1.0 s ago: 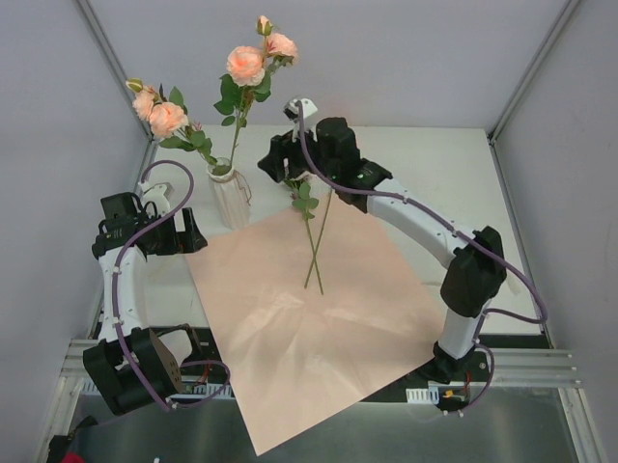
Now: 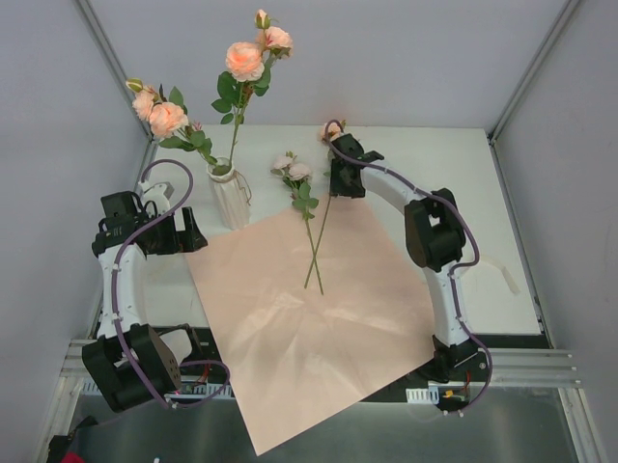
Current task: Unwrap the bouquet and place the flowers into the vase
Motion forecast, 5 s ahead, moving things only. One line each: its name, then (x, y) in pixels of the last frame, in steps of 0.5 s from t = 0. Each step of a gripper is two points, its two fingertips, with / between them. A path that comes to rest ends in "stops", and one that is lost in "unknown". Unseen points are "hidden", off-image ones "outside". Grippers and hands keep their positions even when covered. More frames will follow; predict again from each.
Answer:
peach rose stem: (329, 188) (329, 188) (331, 189) (336, 168) (308, 124) (251, 77) (204, 63) (197, 54) (204, 49) (200, 74) (190, 107)
robot's right gripper: (337, 195)/(352, 196) (327, 192)/(345, 194) (331, 195)/(337, 195) (343, 196)/(344, 196) (311, 162)/(311, 162) (262, 113)/(263, 113) (194, 92)/(194, 91) (198, 76)/(199, 76) (202, 71)/(203, 70) (204, 93)/(206, 91) (210, 154)/(233, 132)

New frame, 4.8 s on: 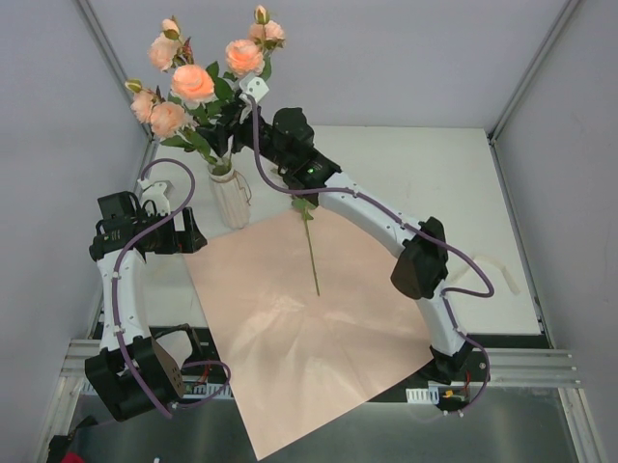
peach rose stem: (196, 96) (181, 123) (165, 146) stops
pale pink rose stem: (302, 205) (302, 205) (302, 205) (302, 205) (302, 205) (307, 204) (316, 167) (324, 95) (226, 75) (215, 61) (205, 60)
robot's right gripper: (197, 127)/(216, 109) (258, 187)/(285, 167) (303, 212)/(329, 201) (303, 221)/(321, 214) (298, 217)/(313, 212) (307, 213)/(307, 213) (323, 179)/(324, 179) (317, 122)/(317, 122) (226, 100)/(227, 100) (212, 78)/(212, 77) (203, 77)/(203, 76)

